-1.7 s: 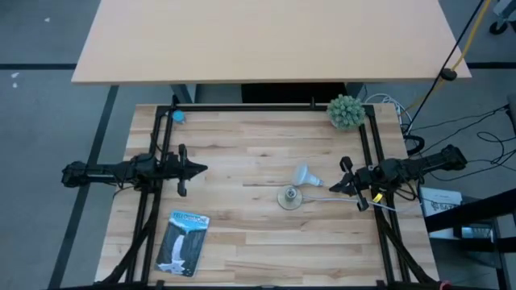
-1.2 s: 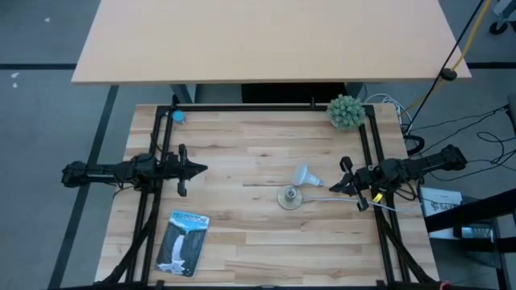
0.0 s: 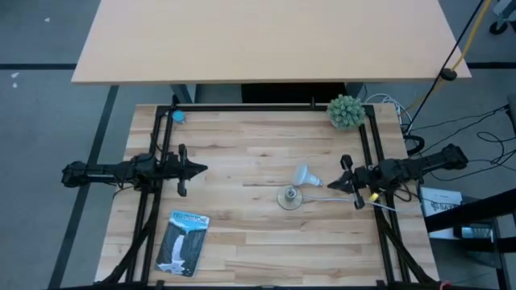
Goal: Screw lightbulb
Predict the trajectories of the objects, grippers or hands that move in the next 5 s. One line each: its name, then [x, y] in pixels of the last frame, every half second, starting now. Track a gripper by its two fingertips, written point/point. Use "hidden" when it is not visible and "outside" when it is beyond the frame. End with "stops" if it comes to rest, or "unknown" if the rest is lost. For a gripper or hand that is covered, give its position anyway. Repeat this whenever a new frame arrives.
white lightbulb: [306, 176] [306, 176] [306, 176] [306, 176] [298, 174] [288, 156] [287, 155] [286, 160] [286, 166] [281, 171] [286, 182]
robot's left gripper: [208, 168]/[208, 168] [208, 168]/[208, 168] [208, 168]/[208, 168] [208, 168]/[208, 168] [208, 168]/[208, 168] [208, 168]/[208, 168] [208, 168]/[208, 168] [208, 168]/[208, 168] [207, 167]/[207, 167] [208, 160]/[208, 160] [233, 168]/[233, 168]
robot's right gripper: [327, 185]/[327, 185] [324, 171]/[324, 165] [312, 180]/[315, 170] [307, 182]/[310, 173] [294, 179]/[296, 173] [284, 162]/[288, 156] [294, 171]/[297, 163] [294, 174]/[298, 167] [285, 173]/[289, 166] [274, 179]/[279, 172] [280, 187]/[286, 181]

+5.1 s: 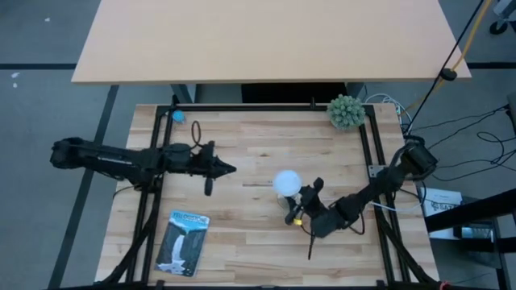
robot's left gripper: [237, 169]/[237, 169] [249, 175]/[249, 175] [258, 178]/[258, 178] [274, 181]/[274, 181] [279, 176]/[279, 176] [284, 172]/[284, 172] [285, 173]/[285, 173] [285, 176]/[285, 176] [285, 176]/[285, 176] [283, 183]/[283, 183] [286, 181]/[286, 181]
robot's right gripper: [282, 190]/[288, 184] [291, 195]/[296, 189] [283, 189]/[287, 183] [283, 189]/[287, 183] [283, 190]/[288, 183] [283, 188]/[288, 181] [282, 189]/[287, 182] [282, 190]/[287, 182] [281, 191]/[287, 182] [286, 191]/[292, 182] [282, 190]/[288, 180]

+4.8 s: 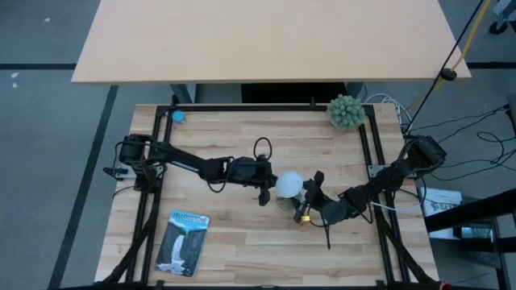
robot's right gripper: [283, 191]/[289, 181] [281, 192]/[286, 182] [282, 194]/[287, 184] [283, 197]/[288, 187] [284, 199]/[289, 189] [286, 197]/[290, 189] [287, 198]/[291, 190] stops

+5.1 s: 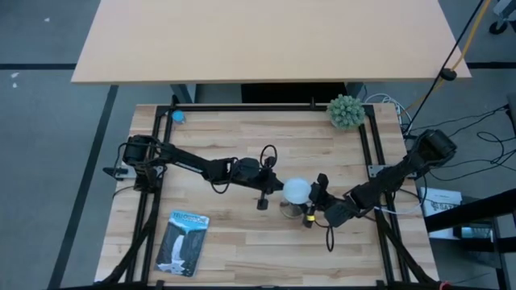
robot's right gripper: [291, 199]/[295, 189] [292, 200]/[296, 190] [291, 202]/[296, 190] [292, 206]/[297, 192] [296, 205]/[300, 192] [306, 207]/[311, 195] [311, 194]/[311, 193] [305, 184]/[305, 184] stops

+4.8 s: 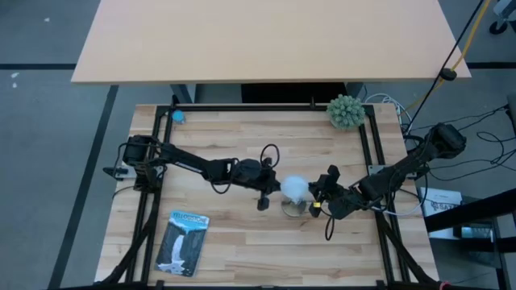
white lightbulb: [295, 189] [287, 183] [280, 178] [280, 183] [280, 183] [280, 183] [281, 183] [282, 182] [288, 175] [293, 169] [297, 176]
robot's left gripper: [285, 188]/[285, 188] [289, 187]/[289, 187] [284, 179]/[284, 179] [261, 169]/[261, 169] [259, 174]/[259, 180] [264, 170]/[264, 179] [269, 177]/[267, 185] [272, 182]/[271, 190] [273, 178]/[273, 185] [282, 168]/[282, 175] [288, 175]/[288, 184]
robot's right gripper: [303, 184]/[303, 184] [303, 185]/[303, 185] [302, 188]/[302, 188] [303, 190]/[303, 190] [303, 190]/[303, 190] [303, 191]/[303, 191] [302, 191]/[302, 191] [302, 191]/[302, 191] [302, 191]/[302, 191] [302, 192]/[302, 192] [310, 203]/[310, 203]

